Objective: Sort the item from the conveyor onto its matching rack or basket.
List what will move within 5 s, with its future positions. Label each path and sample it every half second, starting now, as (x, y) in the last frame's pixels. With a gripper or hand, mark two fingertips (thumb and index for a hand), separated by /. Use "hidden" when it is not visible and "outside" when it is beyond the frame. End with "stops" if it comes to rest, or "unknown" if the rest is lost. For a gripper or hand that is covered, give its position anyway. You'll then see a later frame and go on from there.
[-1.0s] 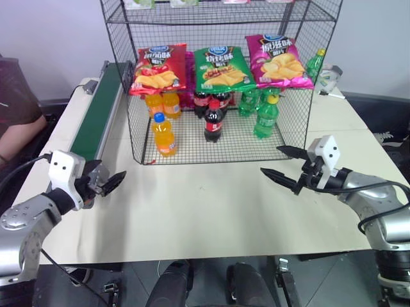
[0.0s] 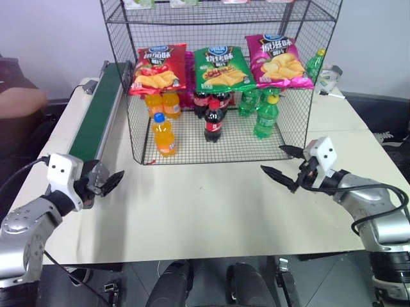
orange soda bottle with blue cap: (164, 136) (164, 136) (160, 136) (127, 102) (93, 58) (101, 68) (96, 78) (91, 89) (84, 103) (77, 117) (69, 132)
left gripper: (100, 161)/(124, 171) (101, 165)/(126, 175) (102, 166)/(126, 175) (98, 165)/(123, 173) (92, 164)/(119, 169) (64, 158)/(95, 159) (59, 155)/(91, 155) (54, 152)/(87, 152) (47, 147)/(83, 147) (43, 144)/(80, 143) (43, 142)/(78, 141)
right gripper: (260, 166)/(279, 146) (263, 163)/(284, 146) (253, 159)/(274, 140) (246, 158)/(266, 138) (240, 159)/(258, 139) (237, 156)/(254, 135) (234, 157)/(252, 136) (231, 159)/(248, 138) (224, 165)/(240, 143) (221, 166)/(236, 143) (221, 165)/(236, 143)
human hand: outside (114, 113)/(124, 119) (151, 115)/(160, 118) (113, 84)/(126, 83) (74, 43)/(89, 40) (69, 47)/(83, 43) (44, 49)/(56, 42) outside outside outside outside

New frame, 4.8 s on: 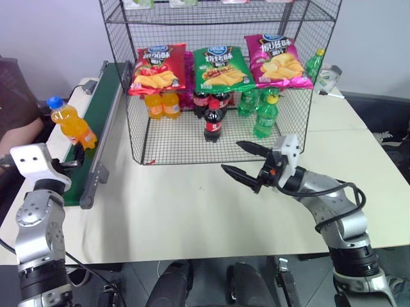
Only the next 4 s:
orange soda bottle with blue cap: (72, 125) (63, 143) (62, 149) (114, 139) (158, 132) (165, 133) stops
left gripper: (42, 143)/(79, 142) (44, 141)/(76, 140) (45, 136)/(75, 134) (99, 128)/(128, 128) (146, 121)/(169, 122) (151, 120)/(176, 121) (144, 122)/(173, 123) (140, 122)/(167, 127) (132, 128)/(158, 138)
right gripper: (220, 164)/(236, 142) (221, 166)/(236, 143) (222, 167)/(236, 144) (224, 167)/(239, 144) (227, 166)/(243, 144) stops

